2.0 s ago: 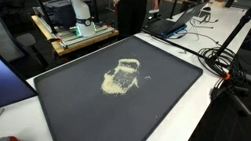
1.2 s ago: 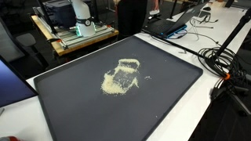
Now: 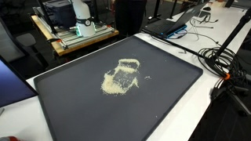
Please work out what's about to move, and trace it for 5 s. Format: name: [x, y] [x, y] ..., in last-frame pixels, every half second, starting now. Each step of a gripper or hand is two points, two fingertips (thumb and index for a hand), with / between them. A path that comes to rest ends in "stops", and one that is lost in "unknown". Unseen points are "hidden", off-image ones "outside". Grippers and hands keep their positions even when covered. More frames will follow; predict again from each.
gripper: outside outside outside outside outside outside outside outside outside outside [132, 7]/[132, 7]

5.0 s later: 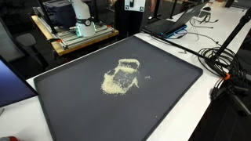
white plastic scraper: [135, 4] [139, 11] [144, 25] [149, 30] [153, 34] [154, 35] [154, 35] [155, 35] [158, 35] [157, 37] [156, 40]
human hand: [150, 9]/[151, 11] [147, 3]/[148, 5] outside outside outside outside outside outside outside outside outside
gripper: [132, 7]/[132, 7] [136, 15]/[136, 15] [141, 28]/[141, 28] [146, 32]/[146, 32] [150, 37]/[150, 37] [150, 37]/[150, 37] [150, 37]/[150, 37] [150, 37]/[150, 37] [155, 37]/[155, 37] [153, 41]/[153, 41] [150, 43]/[150, 43]

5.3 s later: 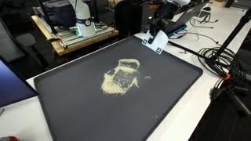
white plastic scraper: [156, 42] [146, 45] [137, 49] [132, 52] [126, 55] [115, 49] [105, 45] [97, 48] [96, 49] [96, 48] [99, 45]
gripper: [150, 43]/[150, 43] [141, 46]/[142, 46] [132, 51]/[132, 51] [132, 59]/[132, 58] [122, 56]/[122, 56] [112, 45]/[113, 45] [106, 44]/[107, 44] [101, 47]/[102, 47] [101, 48]/[102, 47] [100, 48]/[100, 47] [102, 43]/[103, 43]

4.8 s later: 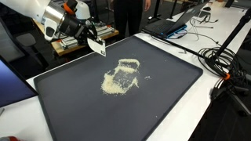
white plastic scraper: [97, 46] [101, 43] [107, 42] [106, 43] [103, 44] [100, 45] [96, 49] [95, 53] [97, 52] [100, 47] [103, 43]
gripper: [101, 45]/[101, 45] [104, 42]/[104, 42] [109, 40]/[110, 40] [115, 38]/[115, 38] [113, 39]/[113, 38] [105, 44]/[105, 44] [100, 48]/[100, 47] [99, 51]/[99, 51] [101, 54]/[101, 54] [101, 50]/[101, 50] [104, 44]/[105, 44]

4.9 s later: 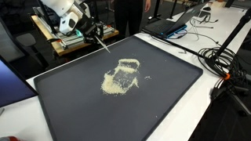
white plastic scraper: [103, 44] [103, 42] [104, 41] [102, 41] [100, 41] [102, 39] [110, 33] [117, 27] [119, 26] [117, 29] [117, 33]
gripper: [103, 45]/[103, 44] [106, 44]/[106, 44] [103, 44]/[103, 44] [98, 45]/[99, 45] [95, 46]/[95, 46] [102, 41]/[103, 41] [113, 32]/[114, 32] [120, 28]/[120, 28] [119, 31]/[119, 31] [115, 35]/[115, 34] [114, 37]/[115, 37]

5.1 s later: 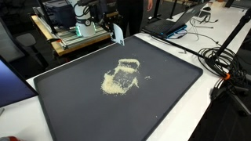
white plastic scraper: [118, 34] [113, 41] [109, 51] [109, 53] [103, 60] [103, 71] [105, 74] [106, 76] [107, 78] [107, 79] [105, 78]
human hand: [148, 8]/[148, 11] [150, 7]/[149, 10] [148, 5]/[148, 9] [147, 5]/[147, 8] [146, 4]/[146, 7] [144, 5]/[145, 8] stops
gripper: [114, 39]/[115, 39] [109, 44]/[109, 44] [105, 56]/[105, 55] [105, 57]/[106, 57] [100, 65]/[100, 65] [102, 76]/[102, 75] [101, 78]/[101, 78] [104, 80]/[104, 80] [106, 83]/[106, 82] [105, 84]/[105, 84] [103, 83]/[103, 82]

